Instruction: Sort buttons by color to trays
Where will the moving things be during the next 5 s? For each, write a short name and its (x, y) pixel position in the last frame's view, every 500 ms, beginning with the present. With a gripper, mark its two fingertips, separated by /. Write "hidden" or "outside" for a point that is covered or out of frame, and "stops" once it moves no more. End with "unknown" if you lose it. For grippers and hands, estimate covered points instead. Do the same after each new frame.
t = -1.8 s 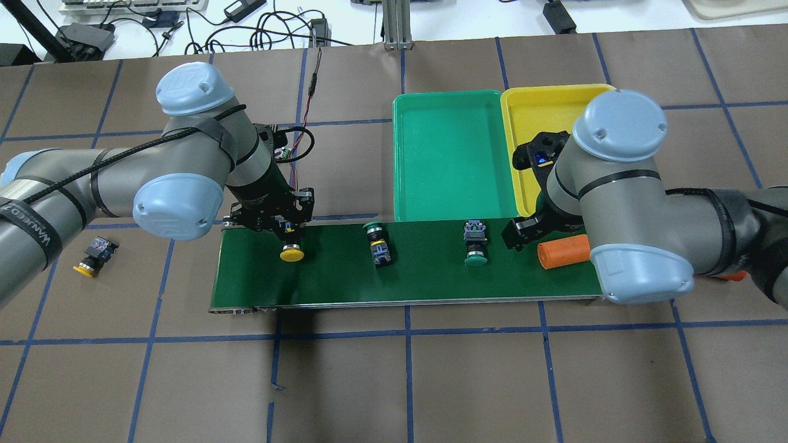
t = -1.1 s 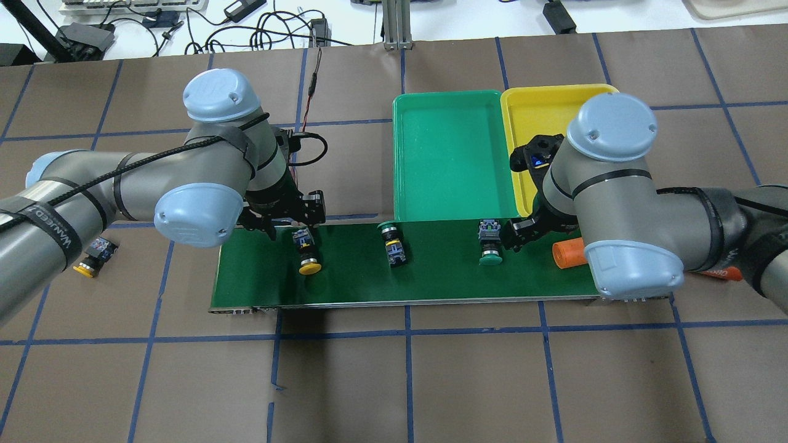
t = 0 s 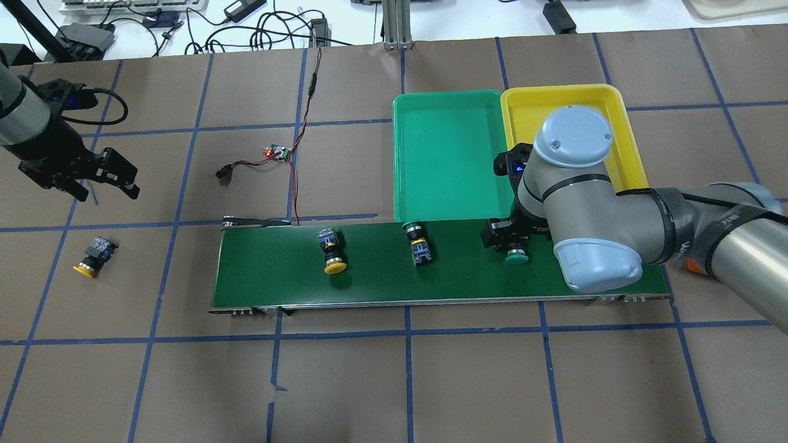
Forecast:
yellow push button: (331, 251) (338, 251) (349, 251) (359, 250) (368, 250) (376, 249) (385, 249) (395, 249) (403, 248) (410, 247) (423, 247)
yellow push button: (95, 257) (95, 257) (95, 257) (95, 257) (95, 257) (95, 257) (93, 257) (90, 256) (116, 246) (157, 233) (231, 259)
green push button: (516, 241) (519, 237) (517, 210) (493, 158) (489, 159) (484, 163) stops
green push button: (419, 244) (424, 243) (435, 242) (445, 242) (454, 242) (463, 242) (472, 241) (482, 241) (490, 241) (498, 240) (509, 240)
plain orange cylinder: hidden hidden (626, 250) (636, 249) (646, 248) (656, 248) (662, 247) hidden hidden hidden hidden
robot's left gripper: (91, 197)/(138, 194) (82, 199)/(128, 197) (84, 204)/(130, 203) (88, 207)/(134, 207) (87, 211)/(131, 213) (76, 226)/(117, 232) (83, 238)/(119, 247) (93, 248)/(111, 253) (104, 235)/(121, 238) (180, 225)/(200, 226) (225, 250)/(245, 248)
robot's right gripper: (498, 245)/(545, 235) (507, 241)/(535, 236) (507, 204)/(527, 200) (486, 157)/(505, 153) (480, 154)/(511, 148) (497, 163)/(544, 154) (528, 213)/(577, 205) (526, 233)/(575, 224) (521, 235)/(569, 226) (504, 242)/(552, 234) (498, 256)/(543, 248)

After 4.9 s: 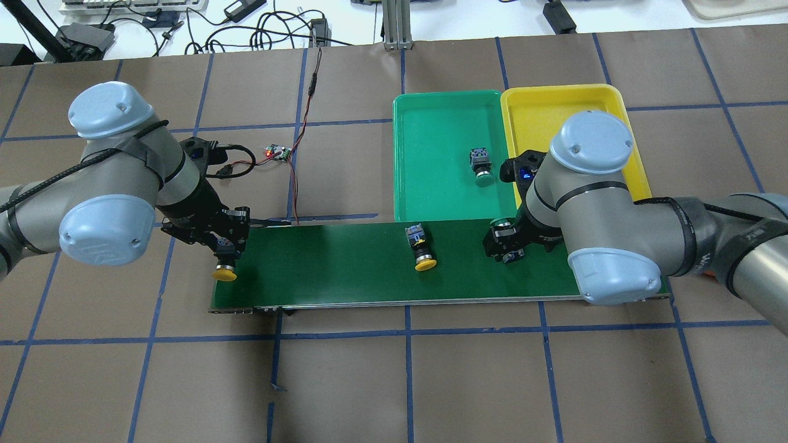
yellow push button: (421, 247) (430, 247) (439, 247) (447, 246) (457, 246) (466, 246) (475, 245) (484, 245) (495, 245) (505, 245) (513, 245)
yellow push button: (227, 260) (253, 255) (259, 255) (264, 256) (274, 255) (285, 255) (294, 254) (303, 253) (313, 253) (322, 253) (330, 252)
green push button: (507, 240) (517, 240) (504, 205) (486, 174) (464, 174) (442, 174) (435, 174) stops
robot's left gripper: (221, 248)/(241, 246) (244, 248)/(265, 245) (267, 243)/(287, 242) (236, 238)/(279, 237) (213, 185)/(267, 181) (164, 151)/(229, 146) (153, 142)/(220, 137) (148, 127)/(216, 122) (144, 128)/(212, 123) stops
robot's right gripper: (499, 253)/(545, 245) (501, 249)/(535, 243) (507, 221)/(523, 218) (475, 157)/(491, 155) (462, 151)/(495, 145) (485, 157)/(531, 147) (534, 208)/(582, 199) (532, 231)/(581, 223) (506, 239)/(555, 232) (501, 239)/(548, 232) (499, 240)/(545, 233)

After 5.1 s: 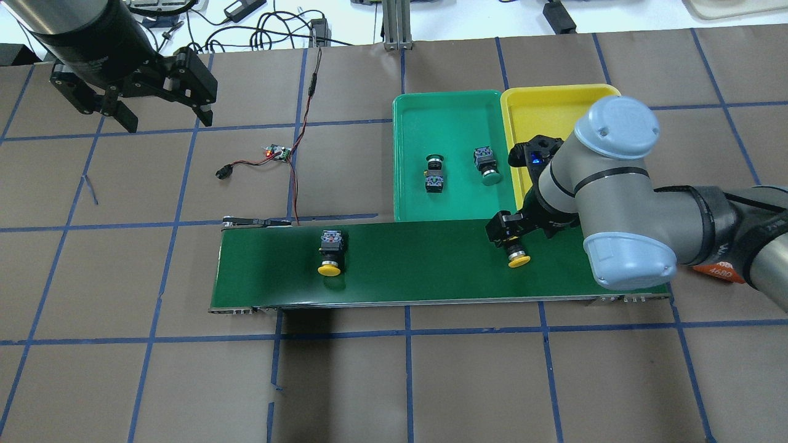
yellow push button: (513, 245) (524, 243) (528, 230) (543, 198) (559, 166) (562, 160) (561, 160) hidden hidden hidden hidden
yellow push button: (331, 252) (342, 252) (351, 252) (359, 252) (367, 251) (376, 251) (385, 251) (390, 251) (402, 250) (412, 250) (419, 249)
robot's left gripper: (138, 126)/(206, 120) (132, 134)/(201, 128) (122, 143)/(193, 136) (114, 142)/(185, 135) (100, 137)/(174, 131) (99, 144)/(173, 137) (101, 145)/(175, 139) (105, 147)/(177, 140) stops
robot's right gripper: (498, 241)/(544, 234) (502, 238)/(537, 233) (513, 223)/(529, 220) (523, 162)/(539, 159) (550, 150)/(565, 147) (539, 152)/(577, 145) (527, 204)/(571, 193) (526, 238)/(571, 226) stops

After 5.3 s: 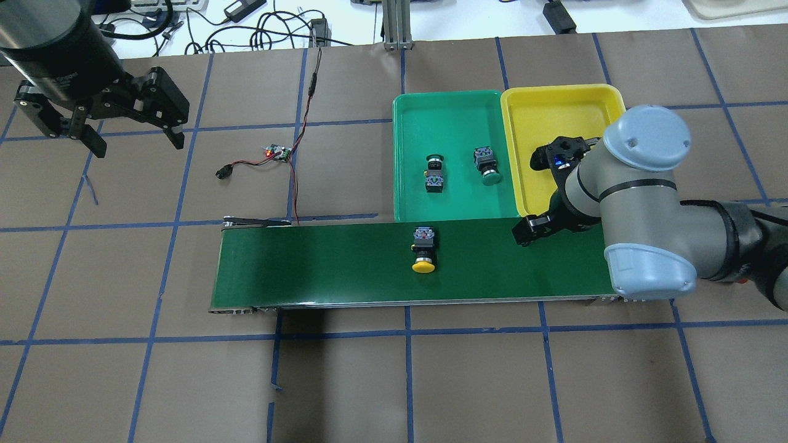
yellow push button: (424, 249) (436, 249) (448, 249) (458, 249) (467, 248) (478, 247) (488, 247) (496, 247) (506, 247) (515, 246) (524, 211)
robot's left gripper: (107, 152)/(178, 143) (108, 156)/(180, 144) (114, 159)/(186, 146) (130, 144)/(197, 132) (137, 155)/(204, 145) (149, 168)/(212, 164) (154, 152)/(215, 152) (154, 148)/(214, 148) (164, 152)/(224, 150) (177, 153)/(236, 148) (170, 150)/(231, 147)
robot's right gripper: (524, 239)/(569, 227) (524, 237)/(569, 224) (522, 236)/(567, 224) (521, 239)/(565, 226) (520, 238)/(565, 226) (520, 238)/(564, 226) (520, 238)/(564, 225) (506, 233)/(550, 221) (492, 240)/(537, 229) (500, 246)/(530, 238) (512, 210)/(534, 204)

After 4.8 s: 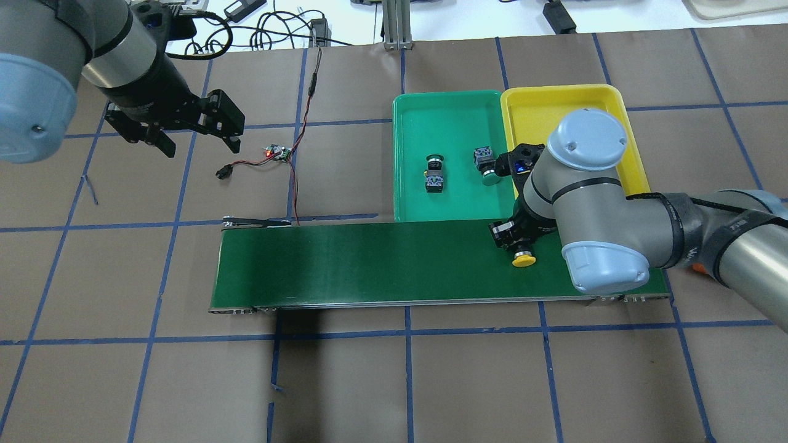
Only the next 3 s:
yellow push button: (521, 246) (529, 169) (536, 153) stops
robot's right gripper: (510, 237)/(531, 231) (515, 171)/(536, 166) (520, 139)/(542, 134) (513, 126)/(558, 117) (520, 126)/(579, 116) (534, 153)/(602, 145) (539, 167)/(610, 165)

